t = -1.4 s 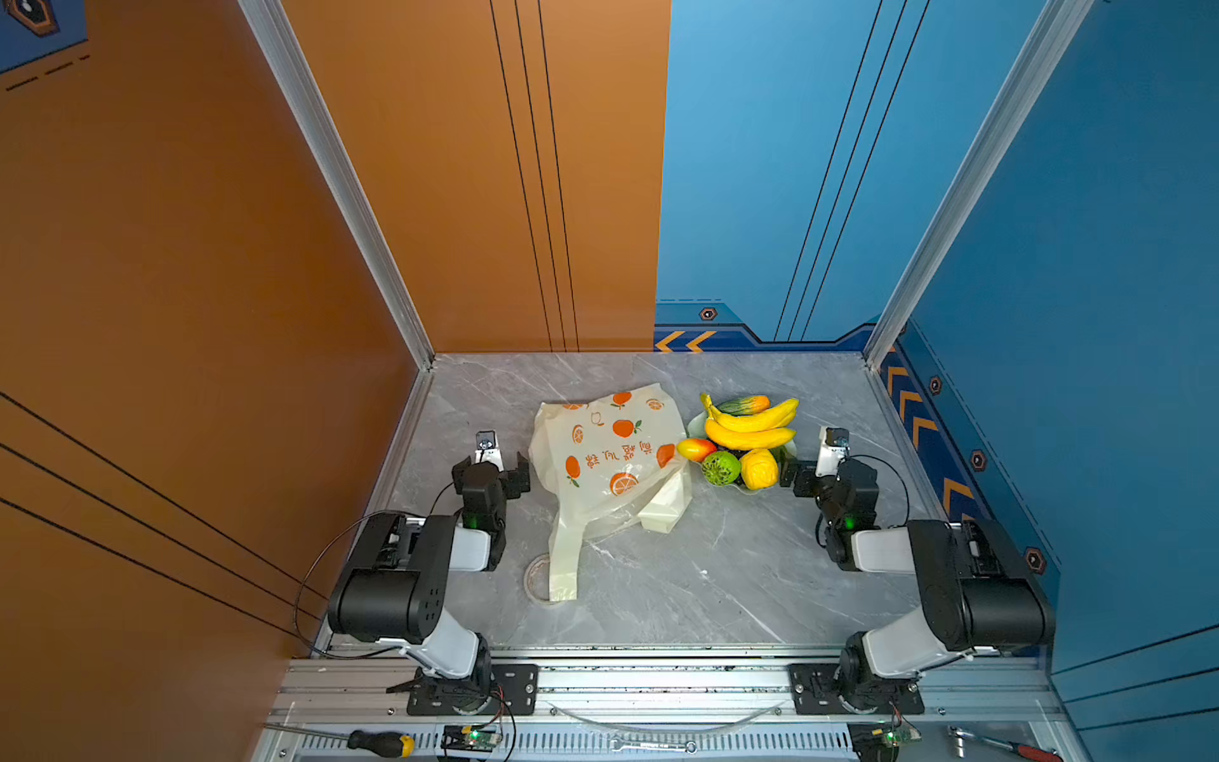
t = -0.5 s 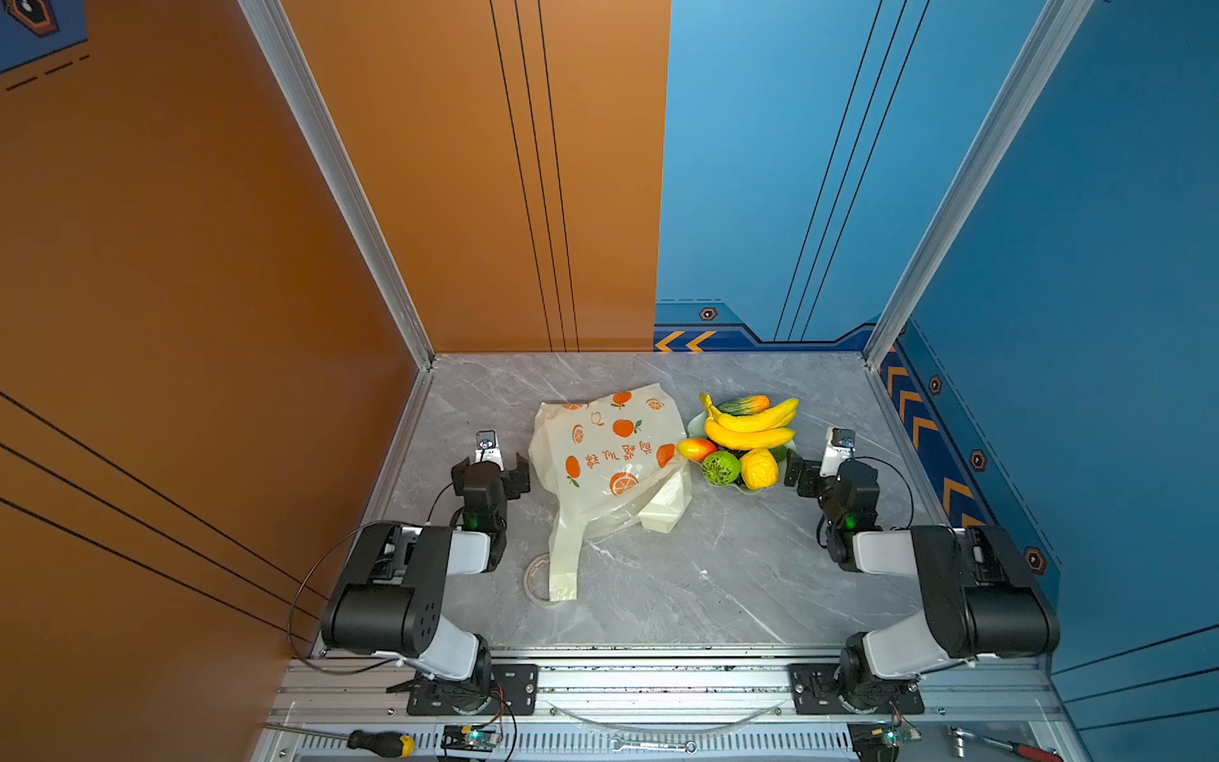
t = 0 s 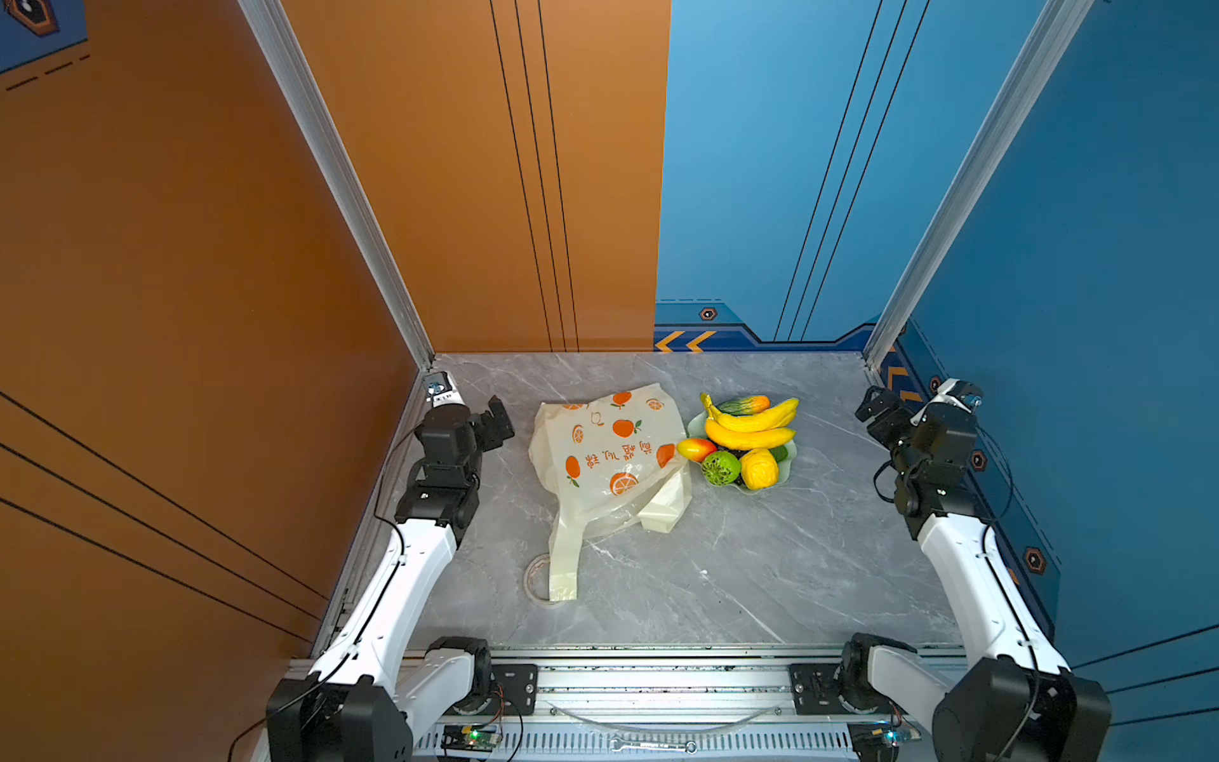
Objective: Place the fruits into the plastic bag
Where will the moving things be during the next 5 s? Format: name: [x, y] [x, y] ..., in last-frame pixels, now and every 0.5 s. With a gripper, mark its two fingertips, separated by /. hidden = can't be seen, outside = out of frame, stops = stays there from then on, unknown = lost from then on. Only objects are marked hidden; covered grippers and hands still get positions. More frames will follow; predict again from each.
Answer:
plastic bag with orange print: [608, 467] [608, 467] [608, 467] [608, 467] [608, 467] [608, 464] [608, 460] [608, 456] [609, 391] [597, 416] [587, 456]
robot's left gripper: [447, 415]/[497, 400] [489, 426]/[539, 414] [525, 462]/[572, 450] [549, 499]/[602, 511] [519, 549]/[573, 549] [526, 548]/[575, 547] [562, 534]/[592, 539] [567, 500]/[567, 500] [547, 380]/[547, 380] [547, 501]/[547, 501] [543, 477]/[552, 473]
robot's right gripper: [872, 391]/[911, 423] [801, 379]/[843, 406] [745, 441]/[797, 455] [682, 465]/[733, 468] [639, 533]/[689, 527] [647, 508]/[690, 508] [647, 505]/[685, 505] [667, 492]/[669, 492] [650, 347]/[651, 347] [672, 472]/[674, 472] [648, 435]/[650, 435]

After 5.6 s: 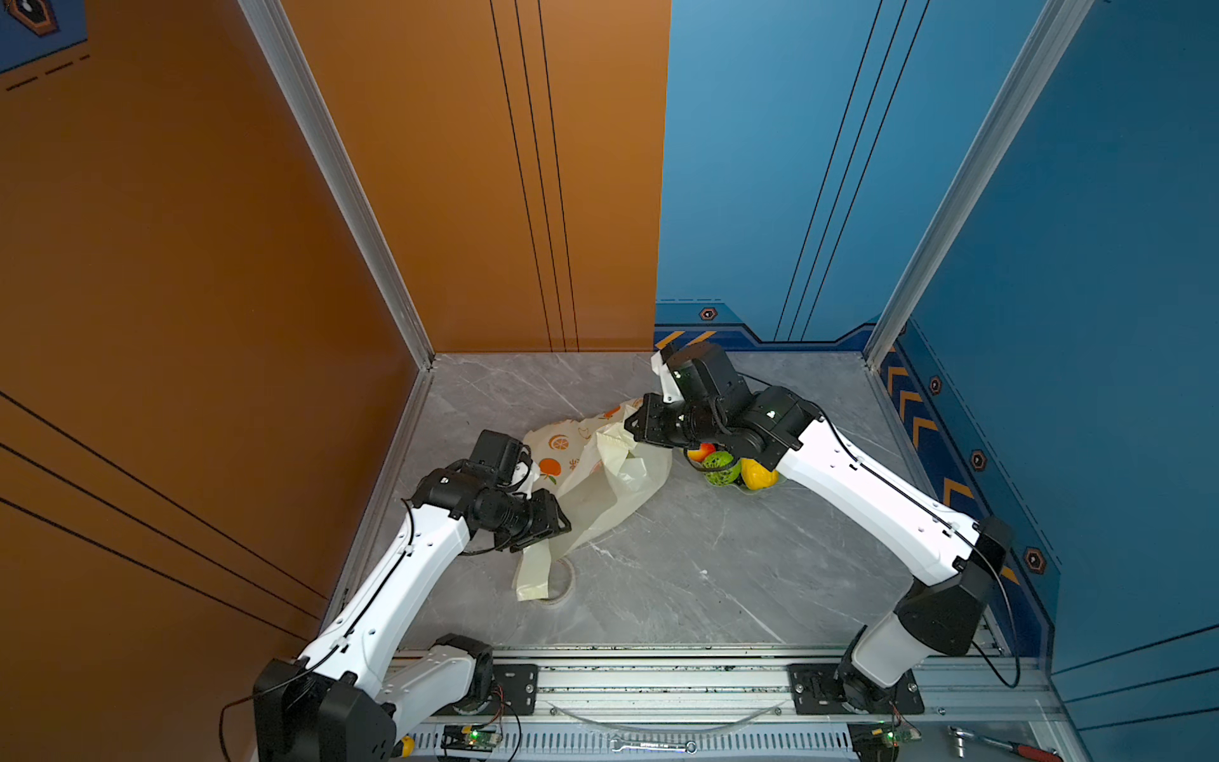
plastic bag with orange print: [589, 478] [592, 476] [592, 475] [594, 484] [587, 461] [569, 465] [568, 465] [568, 464] [577, 454] [576, 440] [574, 426]
robot's left gripper: [550, 536]/[571, 528] [566, 563]/[574, 560] [529, 478]/[529, 478] [570, 504]/[570, 504] [574, 501]/[574, 501] [593, 497]/[593, 497] [606, 493]/[606, 493] [607, 492]/[607, 492] [599, 502]/[599, 502] [593, 483]/[594, 483] [577, 470]/[577, 470]
robot's right gripper: [627, 426]/[628, 426] [630, 410]/[631, 411] [673, 440]/[674, 440] [674, 453]/[675, 453] [636, 397]/[643, 399] [694, 393]/[723, 398] [629, 521]/[661, 522] [623, 518]/[660, 510] [637, 437]/[639, 437] [623, 367]/[624, 367] [588, 361]/[589, 361]

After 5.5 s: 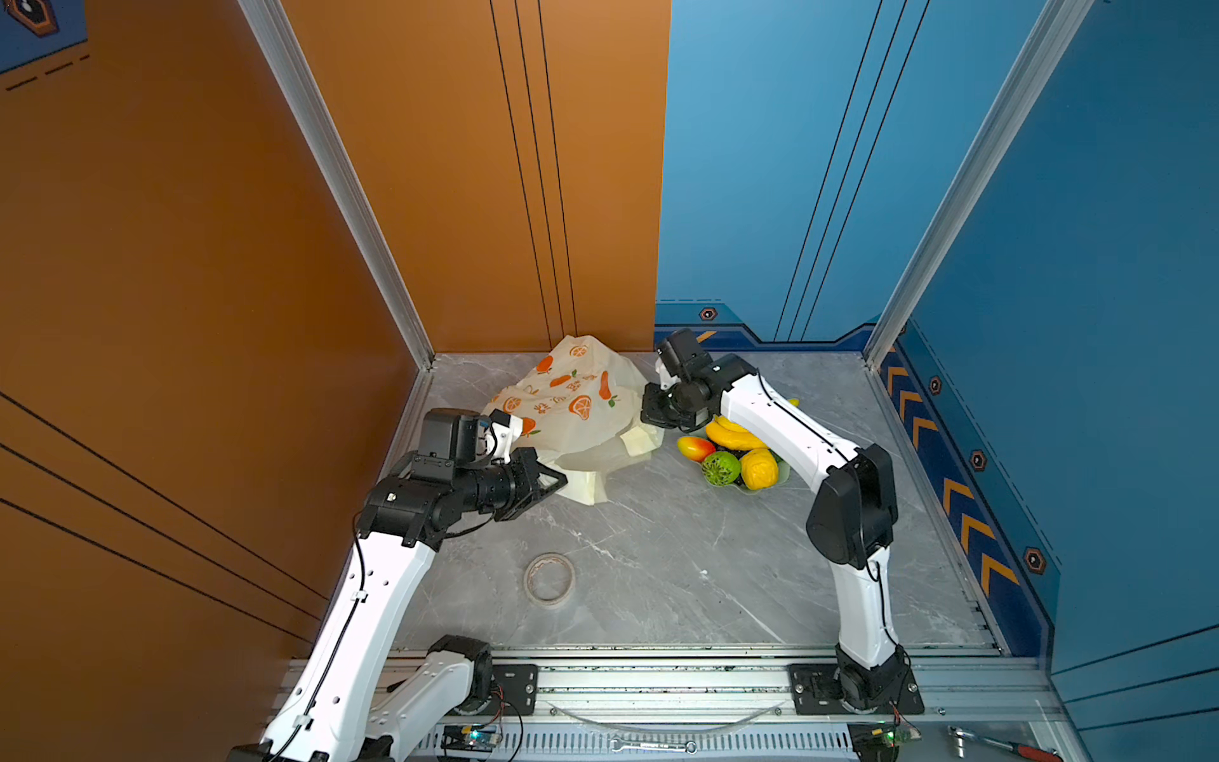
plastic bag with orange print: [573, 413] [572, 445] [570, 453] [575, 453] stops
yellow lemon: [758, 469] [758, 469] [758, 469] [758, 469] [758, 469] [758, 469] [758, 469] [758, 465] [757, 455] [757, 446] [724, 447]
robot's left gripper: [566, 480]/[566, 480] [577, 523]/[577, 523] [596, 520]/[596, 520] [603, 513]/[603, 513] [610, 502]/[610, 501] stops
robot's right gripper: [646, 418]/[647, 419] [632, 407]/[633, 407] [638, 422]/[654, 425] [667, 393]/[697, 398] [738, 437]/[781, 433] [746, 472]/[791, 468] [747, 473]/[791, 472] [742, 463]/[780, 463] [744, 463]/[773, 464] [746, 450]/[774, 452] [708, 434]/[734, 441]

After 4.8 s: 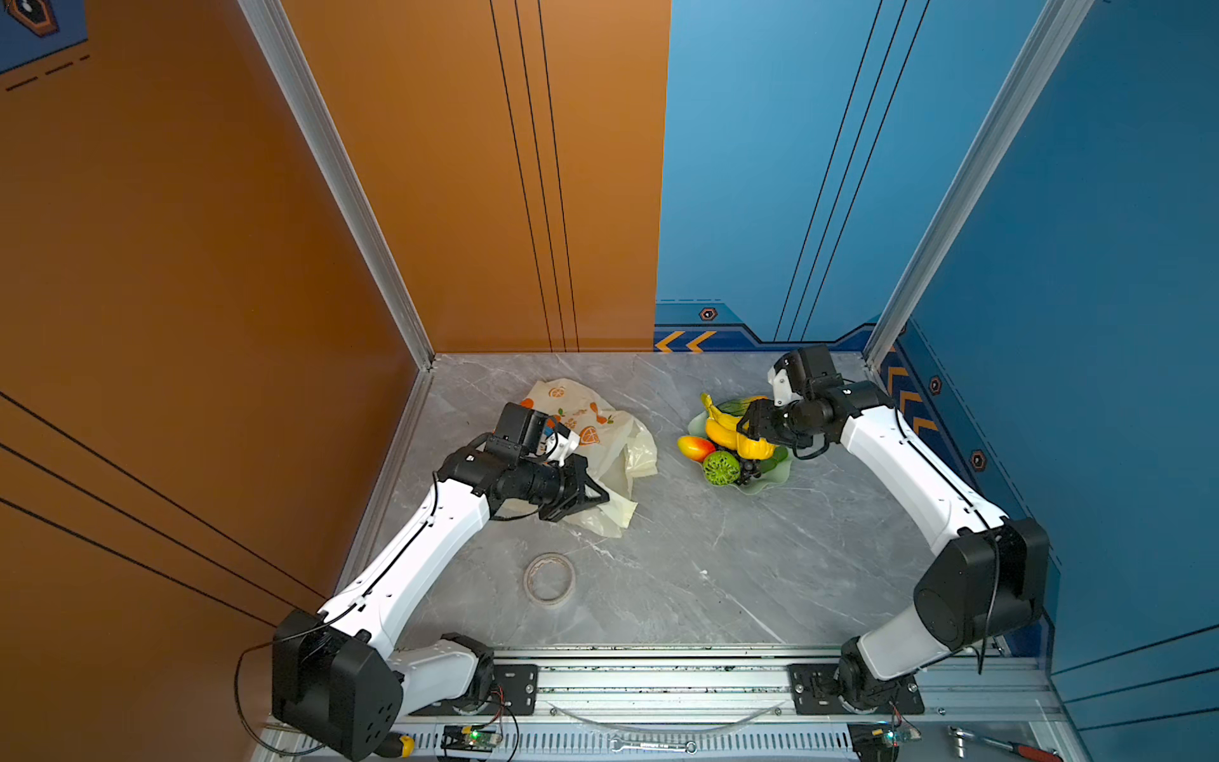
yellow lemon: [756, 440] [665, 463] [623, 466] hidden hidden hidden hidden hidden hidden hidden hidden
robot's right gripper: [740, 429]/[767, 435] [648, 452]/[671, 458] [603, 457]/[624, 467] [580, 455]/[599, 467] [581, 449]/[601, 464] [563, 428]/[593, 452] [573, 447]/[607, 469] [593, 454]/[635, 469] [635, 468]/[684, 475] [713, 447]/[765, 457] [707, 463]/[756, 468]

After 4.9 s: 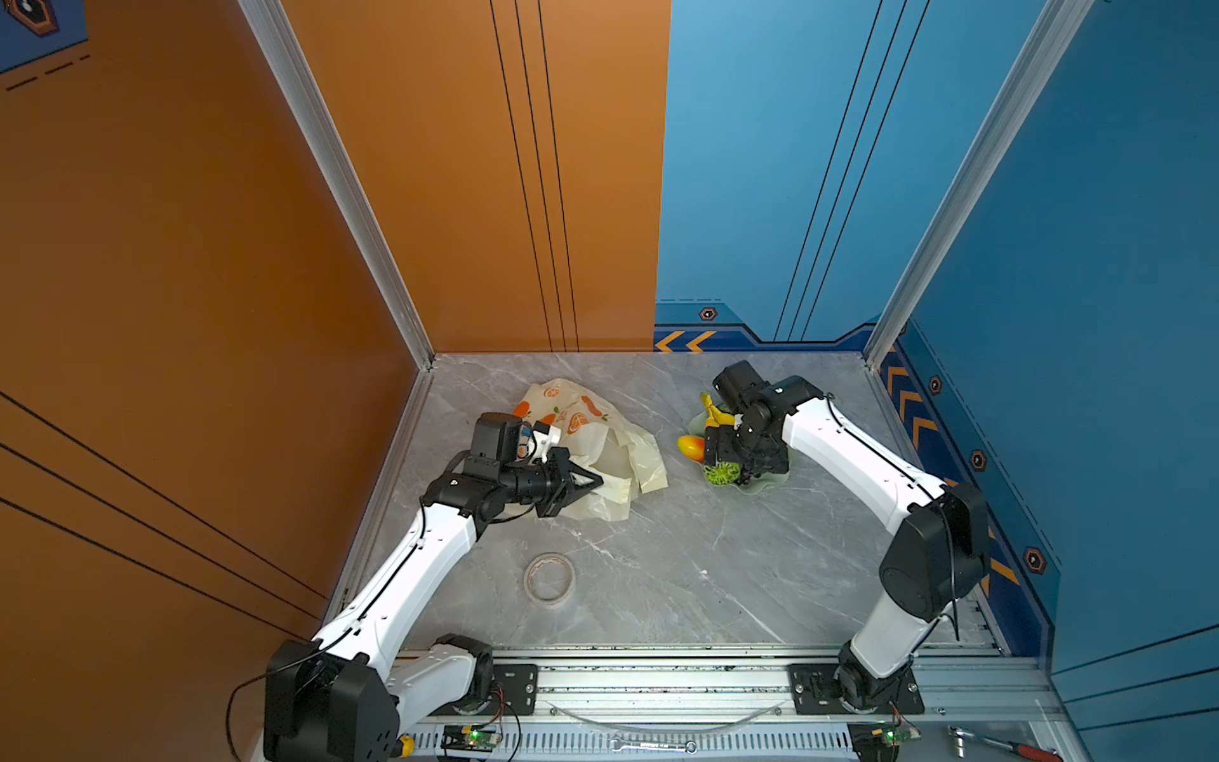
bumpy green custard apple: [720, 467] [720, 467] [721, 467] [723, 467] [718, 462] [705, 451] [644, 475] hidden hidden hidden [592, 451]
robot's right gripper: [710, 461]/[760, 467] [702, 464]/[745, 468] [705, 465]/[745, 470] [708, 466]/[740, 471] [716, 453]/[747, 460] [690, 444]/[718, 456] [623, 470]/[648, 483] [579, 468]/[602, 483] [561, 456]/[587, 479] [553, 446]/[581, 472] [562, 444]/[594, 467]

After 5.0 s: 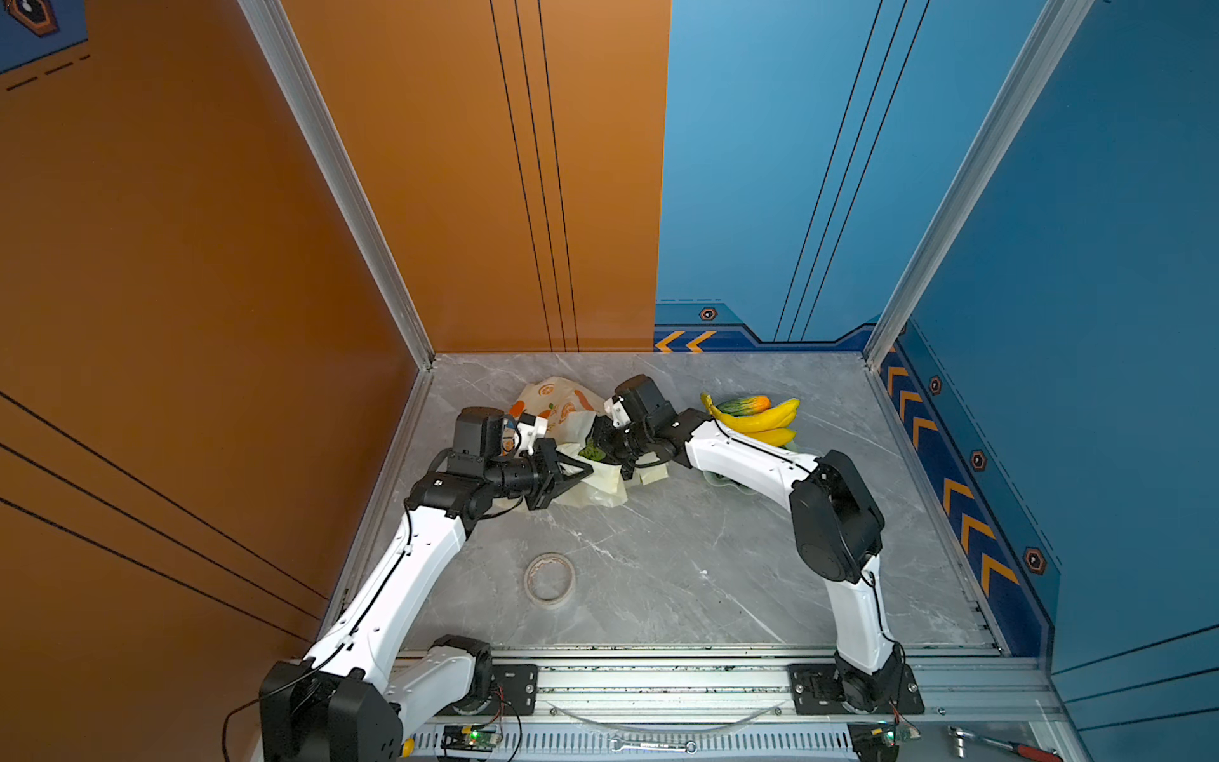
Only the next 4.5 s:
robot's right gripper: [562, 444]/[594, 467] [592, 453]/[630, 470] [667, 431]/[711, 447] [702, 439]/[746, 464] [689, 422]/[716, 464] [690, 434]/[713, 472] [688, 434]/[709, 467] stops

